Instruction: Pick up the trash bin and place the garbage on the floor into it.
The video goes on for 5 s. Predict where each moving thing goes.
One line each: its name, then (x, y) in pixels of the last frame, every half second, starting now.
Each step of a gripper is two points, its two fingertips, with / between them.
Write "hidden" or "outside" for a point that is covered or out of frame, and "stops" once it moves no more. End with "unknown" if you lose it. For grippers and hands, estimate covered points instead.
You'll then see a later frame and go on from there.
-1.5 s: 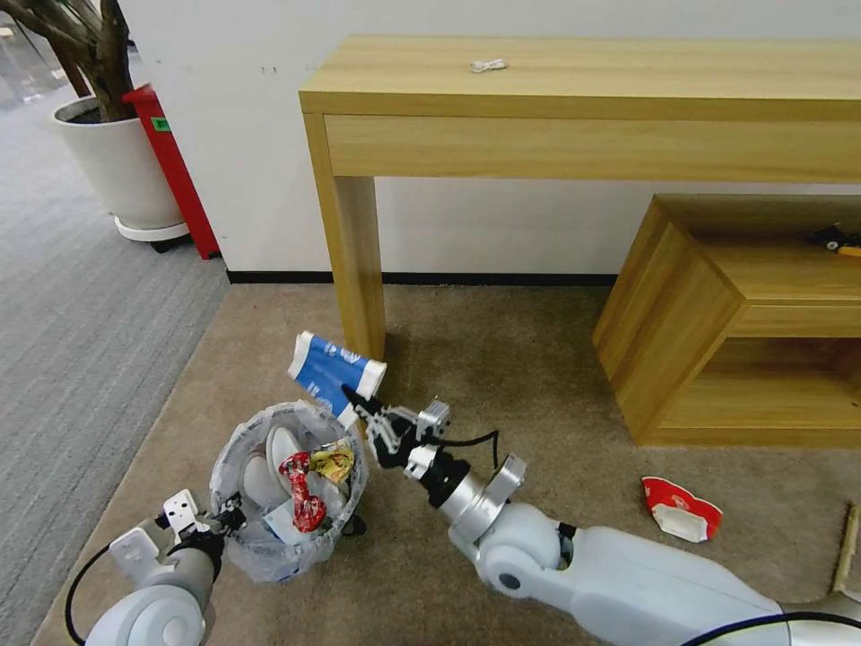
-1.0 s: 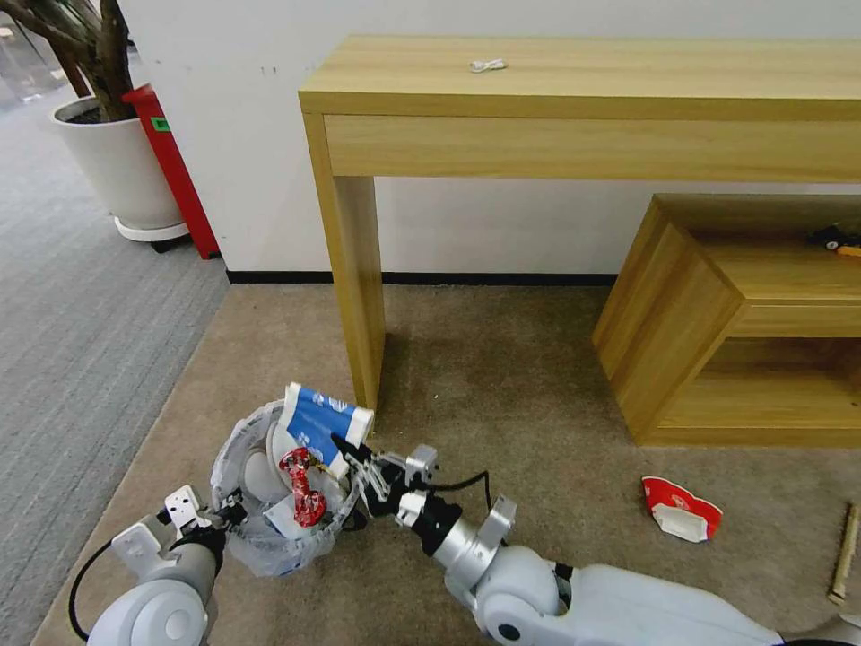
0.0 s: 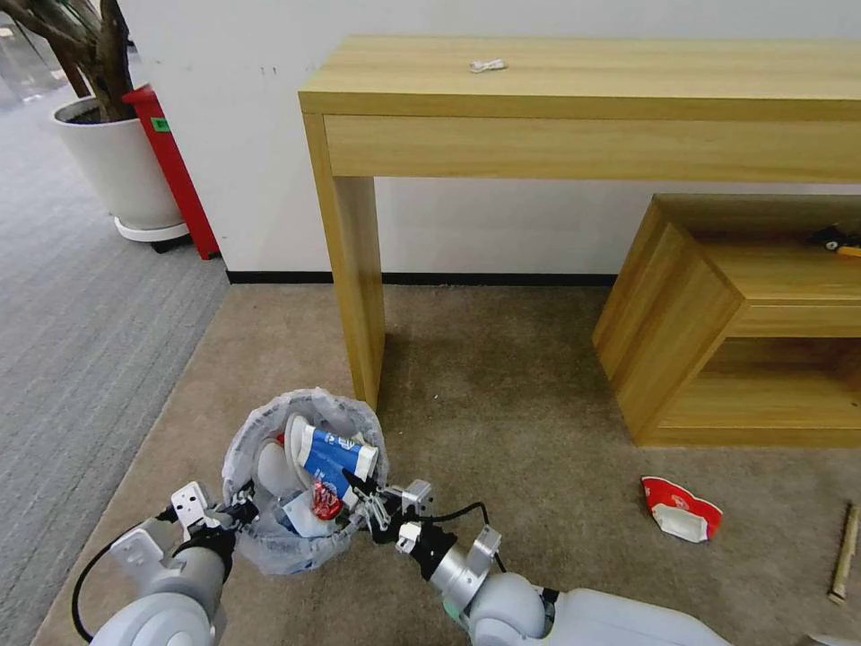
trash bin with plastic liner: (305, 482) (312, 486) (319, 490) (318, 494) (322, 497) (315, 495) (314, 489) (311, 487) (305, 486) (303, 487) (300, 480)
blue paper cup: (332, 460) (338, 459) (345, 457) (342, 470) (344, 488) (340, 483) (340, 476) (337, 475) (331, 474) stops
crushed red paper cup: (681, 509) (681, 509) (681, 509) (681, 509) (681, 509) (681, 509) (681, 509) (680, 509) (659, 509) (609, 509) (603, 509)
wooden stick: (845, 553) (845, 553) (845, 553) (845, 553) (845, 553) (845, 553) (845, 553) (844, 553) (820, 552) (766, 551) (761, 553)
robot's left gripper: (253, 485)/(254, 484) (273, 490)/(273, 490) (276, 492)/(276, 492) (270, 496)/(270, 496) (271, 501)/(271, 500) (263, 498)/(263, 498) (264, 494)/(264, 494) (261, 489)/(261, 489) (253, 487)/(253, 487) (252, 490)/(252, 490) (245, 487)/(245, 487)
robot's right gripper: (347, 473)/(347, 473) (341, 461)/(341, 461) (352, 455)/(328, 471) (359, 444)/(313, 475) (355, 418)/(307, 446) (454, 348)/(409, 355) (581, 387)/(535, 394) (610, 421)/(563, 427) (618, 436)/(573, 442) (619, 438)/(570, 446) (638, 462)/(585, 473)

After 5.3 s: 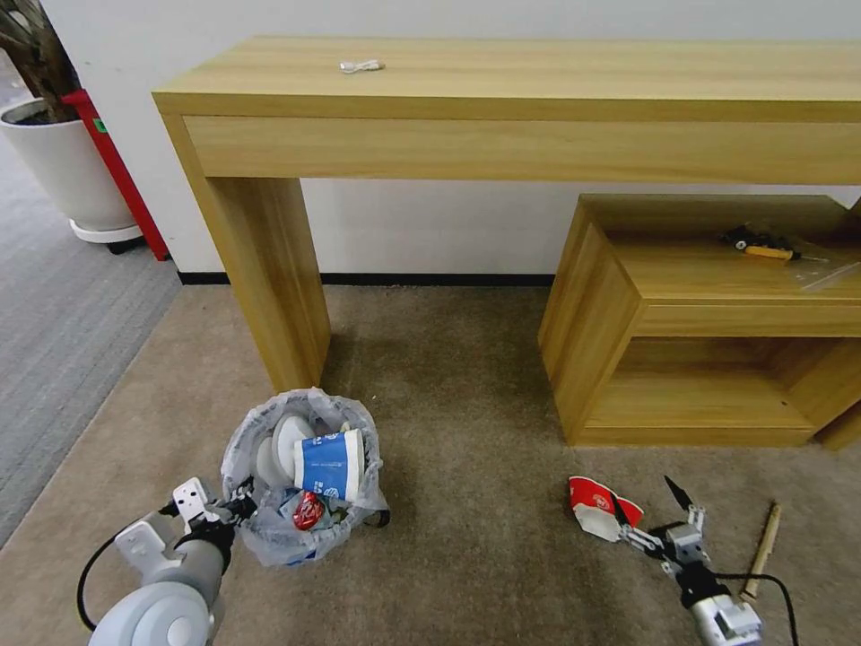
crushed red paper cup: (604, 509) (604, 509) (604, 509) (604, 509) (605, 505) (608, 487) (548, 437) (488, 386) (433, 408) (378, 430) (328, 459)
robot's right gripper: (668, 481)/(613, 498) (675, 525)/(625, 547) (666, 519)/(619, 541) (650, 501)/(607, 523) (632, 503)/(611, 515) (623, 504)/(623, 504) (567, 449)/(567, 449) (518, 402)/(518, 403) (478, 388)/(478, 389) (425, 427)/(425, 427) (373, 466)/(373, 467)

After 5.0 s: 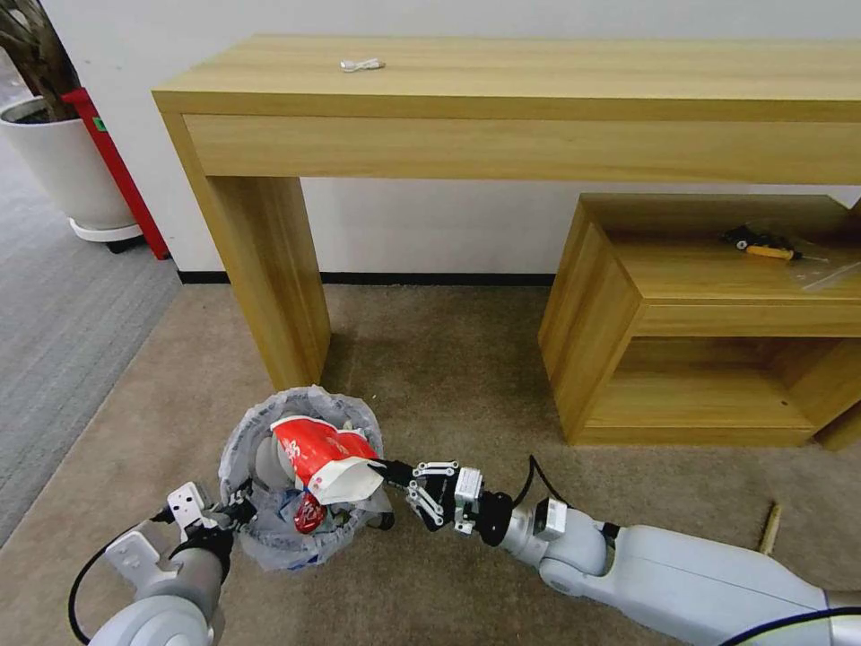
trash bin with plastic liner: (303, 478) (312, 482) (323, 488) (321, 494) (319, 497) (314, 495) (317, 493) (310, 486) stops
blue paper cup: (330, 467) (338, 472) (349, 482) (347, 487) (343, 491) (339, 488) (341, 486) (335, 480) stops
crushed red paper cup: (328, 459) (332, 464) (324, 464) (321, 472) (318, 477) (313, 474) (315, 473) (309, 467) stops
wooden stick: (761, 553) (761, 553) (761, 553) (761, 553) (761, 553) (761, 553) (761, 553) (758, 555) (718, 569) (712, 572) (710, 572)
robot's left gripper: (251, 483)/(251, 483) (261, 485)/(261, 485) (270, 490)/(271, 490) (272, 497)/(272, 497) (268, 499)/(269, 499) (262, 496)/(262, 496) (266, 496)/(266, 495) (260, 489)/(260, 489) stops
robot's right gripper: (373, 466)/(373, 467) (373, 471)/(372, 473) (365, 452)/(352, 478) (380, 422)/(350, 482) (421, 364)/(380, 410) (544, 331)/(492, 350) (628, 379)/(571, 387) (630, 396)/(573, 405) (624, 396)/(566, 407) stops

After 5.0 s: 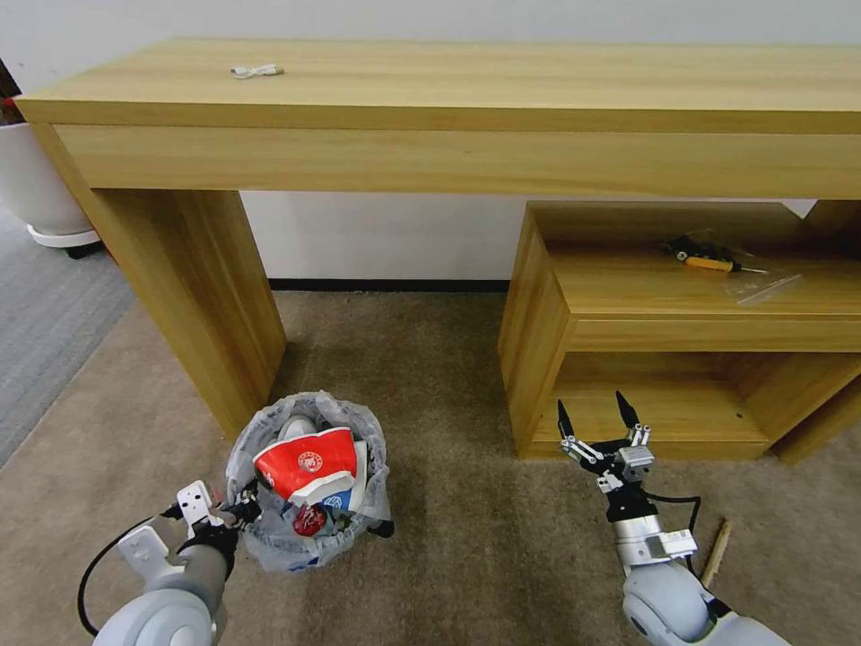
trash bin with plastic liner: (307, 480) (308, 479) (309, 479) (311, 479) (312, 480) (316, 482) (321, 483) (326, 483) (328, 479) stops
blue paper cup: (332, 475) (334, 474) (335, 474) (336, 474) (337, 476) (340, 478) (344, 478) (348, 478) (350, 473) stops
crushed red paper cup: (307, 464) (305, 464) (307, 466) (308, 464) (309, 466) (313, 467) (318, 468) (323, 470) (324, 466) stops
wooden stick: (710, 572) (687, 572) (655, 571) (652, 571) (633, 571) stops
robot's left gripper: (257, 484)/(257, 484) (257, 483)/(257, 483) (258, 482)/(259, 482) (260, 482)/(260, 482) (261, 483)/(261, 483) (266, 484)/(266, 484) (268, 485)/(268, 485) (277, 486)/(277, 486) (279, 484)/(280, 484) (281, 479)/(281, 479) (280, 477)/(281, 477)
robot's right gripper: (618, 396)/(560, 405) (616, 403)/(559, 413) (613, 415)/(555, 426) (612, 423)/(554, 435) (615, 445)/(557, 456) (678, 469)/(618, 465) (678, 515)/(619, 509) (705, 583)/(640, 569) (701, 596)/(638, 577) (680, 599)/(621, 576) (675, 597)/(617, 574)

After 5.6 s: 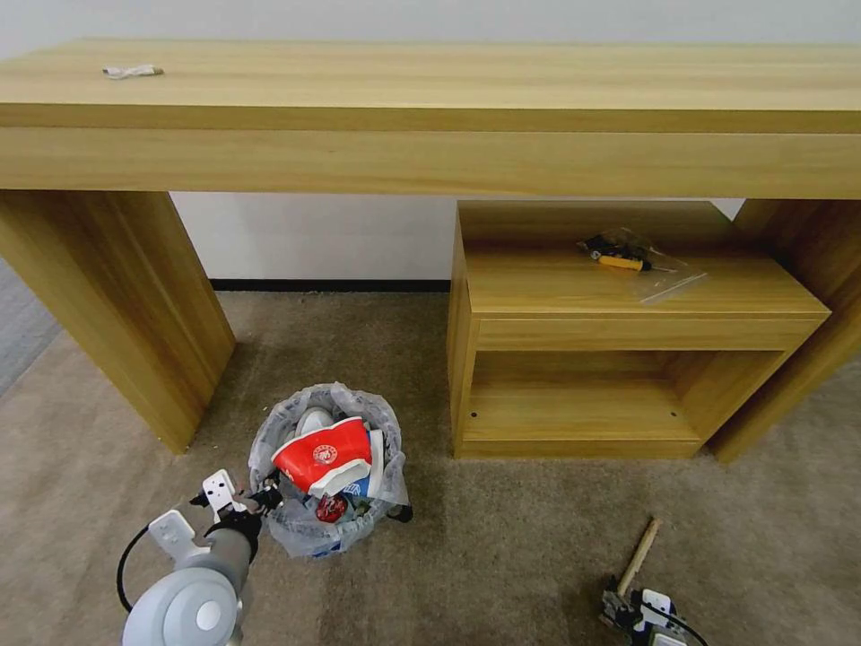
trash bin with plastic liner: (328, 470) (328, 468) (330, 466) (327, 475) (324, 479) (324, 481) (334, 483) (344, 485) (346, 483) stops
blue paper cup: (351, 464) (352, 462) (354, 460) (350, 468) (347, 472) (348, 476) (356, 478) (365, 480) (367, 477) (365, 470) (366, 470)
crushed red paper cup: (324, 456) (324, 455) (326, 452) (323, 462) (321, 466) (321, 468) (330, 469) (341, 471) stops
wooden stick: (631, 571) (635, 572) (642, 573) (635, 549) (611, 528) (576, 467) (531, 420) (492, 404) (417, 380) (354, 402) (342, 421)
robot's left gripper: (279, 474)/(279, 474) (279, 472)/(279, 472) (281, 470)/(281, 470) (280, 478)/(280, 478) (277, 483)/(277, 483) (276, 484)/(276, 484) (284, 487)/(284, 487) (297, 489)/(297, 488) (296, 486)/(296, 486) stops
robot's right gripper: (663, 597)/(614, 578) (653, 597)/(615, 583) (642, 596)/(629, 591) (636, 586)/(636, 586) (618, 565)/(618, 565) (582, 514)/(582, 514) (545, 453)/(545, 453) (508, 452)/(508, 452) (426, 427)/(426, 427) (376, 442)/(375, 442) (370, 460)/(370, 460)

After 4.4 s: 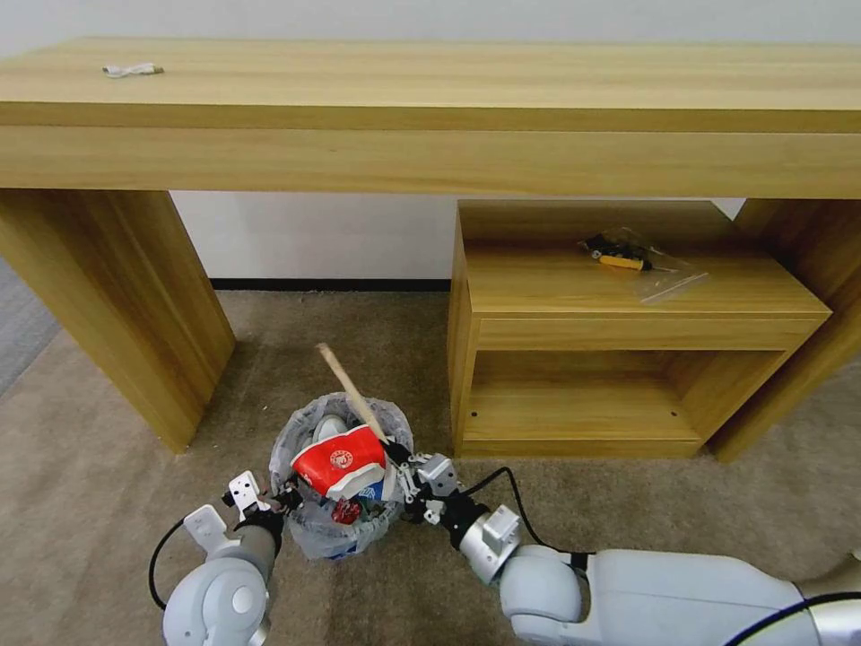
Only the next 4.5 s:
trash bin with plastic liner: (342, 476) (343, 476) (344, 478) (344, 480) (338, 476) (339, 471) (343, 469) (347, 468) (344, 469) (326, 468)
blue paper cup: (365, 470) (366, 470) (366, 472) (366, 474) (358, 468) (359, 463) (363, 461) (367, 460) (364, 461) (347, 460)
crushed red paper cup: (340, 462) (340, 464) (340, 470) (339, 476) (332, 471) (332, 464) (336, 463) (339, 462) (337, 462) (320, 461)
wooden stick: (357, 398) (342, 419) (342, 429) (343, 439) (339, 437) (339, 432) (343, 432) (346, 431) (344, 431) (326, 429)
robot's left gripper: (297, 479)/(297, 479) (297, 480)/(297, 480) (296, 481)/(296, 480) (297, 483)/(297, 483) (292, 482)/(292, 481) (296, 479)/(296, 479) (302, 478)/(302, 477) (302, 477)/(302, 476) (302, 476)/(302, 476) (280, 471)/(280, 471)
robot's right gripper: (381, 442)/(381, 443) (370, 457)/(370, 457) (374, 459)/(366, 466) (384, 436)/(350, 464) (406, 429)/(357, 468) (415, 426)/(366, 464) (412, 393)/(361, 428) (429, 374)/(377, 405) (472, 364)/(419, 389) (533, 367)/(479, 386)

